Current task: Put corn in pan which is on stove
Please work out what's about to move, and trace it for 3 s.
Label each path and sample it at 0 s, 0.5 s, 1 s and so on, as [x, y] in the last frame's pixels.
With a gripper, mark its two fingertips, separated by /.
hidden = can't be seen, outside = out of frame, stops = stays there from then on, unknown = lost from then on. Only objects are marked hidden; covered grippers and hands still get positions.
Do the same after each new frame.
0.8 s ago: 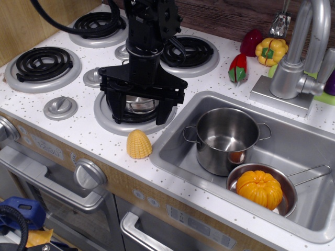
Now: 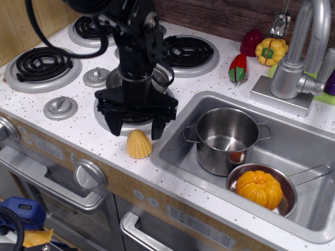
yellow toy corn: [139, 145] [139, 145] [130, 128] [124, 97] [122, 75] [124, 81] [125, 87]
black robot gripper: [116, 135]/[155, 140] [118, 149]/[155, 152] [113, 133]/[145, 138] [107, 101]/[138, 109] [107, 77]/[134, 87] [109, 76]/[136, 86] [107, 75]/[139, 86]

